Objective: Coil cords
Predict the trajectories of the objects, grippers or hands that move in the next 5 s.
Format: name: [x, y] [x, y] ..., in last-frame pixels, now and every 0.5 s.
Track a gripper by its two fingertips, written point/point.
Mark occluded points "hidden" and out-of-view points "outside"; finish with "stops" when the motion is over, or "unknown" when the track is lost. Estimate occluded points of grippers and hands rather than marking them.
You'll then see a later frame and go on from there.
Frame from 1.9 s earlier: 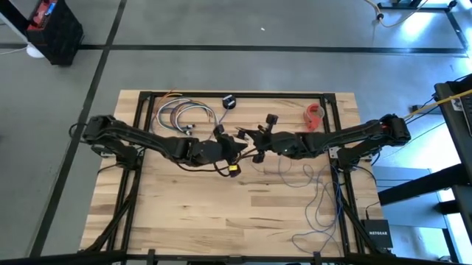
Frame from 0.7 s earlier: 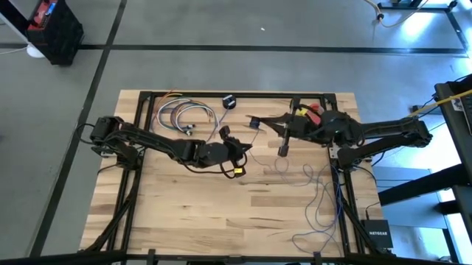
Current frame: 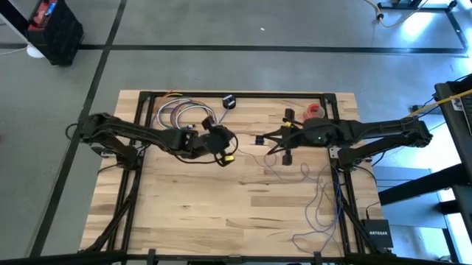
blue cord spool: [260, 140] [253, 135] [240, 128] [243, 126] [247, 125] [253, 127] [257, 132] [251, 132] [240, 126] [238, 123] [243, 120]
robot's left gripper: [234, 134]/[234, 134] [235, 133]/[235, 133] [246, 138]/[246, 138] [251, 141]/[252, 141] [251, 141]/[251, 141] [248, 139]/[248, 140] [230, 127]/[230, 127] [231, 130]/[231, 130] [238, 134]/[238, 134] [244, 138]/[244, 138] [244, 138]/[244, 138]
robot's right gripper: [263, 136]/[263, 136] [257, 130]/[257, 130] [244, 125]/[244, 124] [245, 120]/[245, 120] [257, 115]/[257, 115] [263, 115]/[263, 115] [263, 131]/[263, 130] [256, 129]/[256, 129] [243, 122]/[243, 122] [239, 120]/[239, 120] [252, 121]/[252, 120]

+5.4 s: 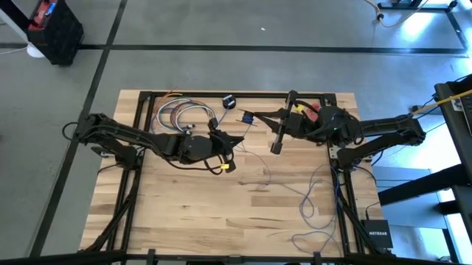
blue cord spool: [248, 118] [249, 126] [251, 136] [240, 132] [232, 129] [232, 125] [243, 119] [254, 113] [253, 114] stops
robot's left gripper: [244, 138]/[244, 138] [233, 132]/[233, 132] [225, 129]/[225, 129] [230, 134]/[230, 134] [241, 142]/[241, 142] [241, 137]/[241, 137] [241, 140]/[241, 140] [240, 141]/[240, 141] [246, 151]/[247, 158] [250, 148]/[251, 156] [252, 144]/[253, 152]
robot's right gripper: [256, 113]/[256, 113] [255, 123]/[255, 123] [257, 135]/[257, 134] [244, 128]/[244, 127] [232, 126]/[233, 126] [239, 119]/[239, 119] [256, 109]/[256, 108] [260, 109]/[260, 109] stops

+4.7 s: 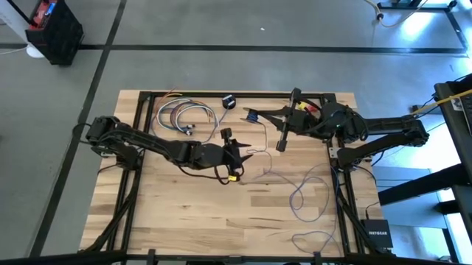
robot's left gripper: [252, 146]/[253, 154] [253, 150]/[254, 158] [251, 145]/[252, 152] [251, 141]/[251, 141] [243, 142]/[243, 142] [237, 146]/[239, 152] [251, 145]/[252, 153] [264, 147]/[265, 156] [266, 147]/[266, 156] [269, 149]/[269, 156] [268, 146]/[268, 147]

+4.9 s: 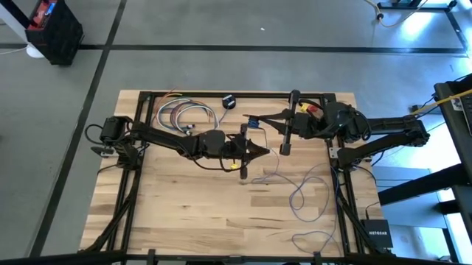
blue cord spool: [253, 122] [256, 132] [255, 140] [246, 138] [236, 132] [237, 129] [249, 122] [257, 124] [258, 138] [251, 132] [239, 127]
robot's left gripper: [270, 150]/[270, 150] [247, 135]/[247, 135] [230, 133]/[230, 133] [235, 144]/[235, 144] [246, 147]/[246, 147] [247, 145]/[247, 146] [247, 145]/[247, 145] [244, 140]/[244, 141] [235, 129]/[235, 129] [236, 136]/[236, 136] [240, 142]/[240, 143]
robot's right gripper: [259, 118]/[259, 117] [260, 129]/[260, 129] [262, 136]/[262, 136] [252, 131]/[252, 131] [238, 129]/[238, 128] [244, 124]/[244, 123] [260, 114]/[260, 114] [263, 121]/[263, 120] [263, 134]/[263, 134] [256, 126]/[256, 126] [245, 123]/[245, 123]

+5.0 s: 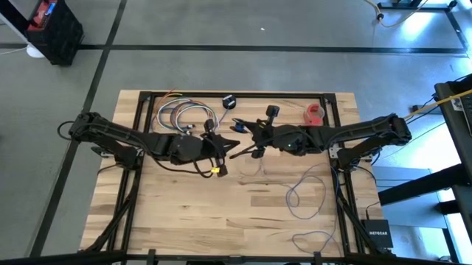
blue cord spool: [239, 127] [246, 127] [248, 130] [246, 135] [246, 137] [246, 138] [246, 138] [246, 145] [250, 149] [251, 148] [243, 144]
robot's left gripper: [240, 142]/[240, 143] [237, 146]/[237, 146] [242, 152]/[242, 155] [241, 153]/[241, 162] [249, 163]/[249, 171] [255, 166]/[255, 174] [256, 167]/[256, 171] [251, 161]/[251, 161] [234, 153]/[234, 153] [230, 153]/[230, 153] [236, 154]/[236, 154]
robot's right gripper: [245, 123]/[245, 123] [250, 122]/[251, 122] [251, 127]/[251, 127] [251, 132]/[252, 132] [251, 134]/[251, 134] [251, 134]/[251, 134] [251, 134]/[251, 134] [251, 140]/[251, 140] [256, 144]/[256, 144] [258, 144]/[258, 144] [247, 140]/[247, 140]

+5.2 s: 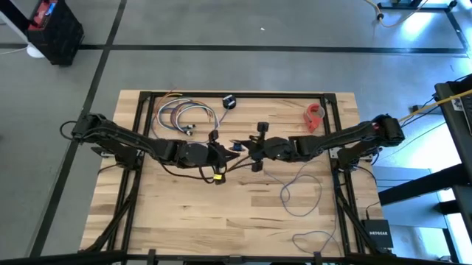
blue cord spool: [237, 146] [229, 141] [234, 132] [237, 130] [236, 131] [240, 137] [244, 144] [248, 151] [246, 144] [237, 137] [230, 136]
robot's left gripper: [239, 155]/[239, 155] [240, 155]/[240, 155] [241, 157]/[241, 157] [242, 155]/[242, 156] [250, 150]/[250, 159] [253, 153]/[253, 158] [251, 149]/[251, 149] [229, 141]/[229, 141] [229, 145]/[229, 145] [237, 150]/[237, 150] [240, 148]/[240, 149]
robot's right gripper: [240, 141]/[240, 141] [233, 138]/[233, 138] [242, 126]/[242, 126] [243, 126]/[243, 126] [242, 127]/[242, 127] [242, 127]/[242, 127] [243, 130]/[243, 130] [253, 146]/[253, 146] [252, 141]/[252, 141] [242, 133]/[242, 132] [234, 129]/[234, 129]

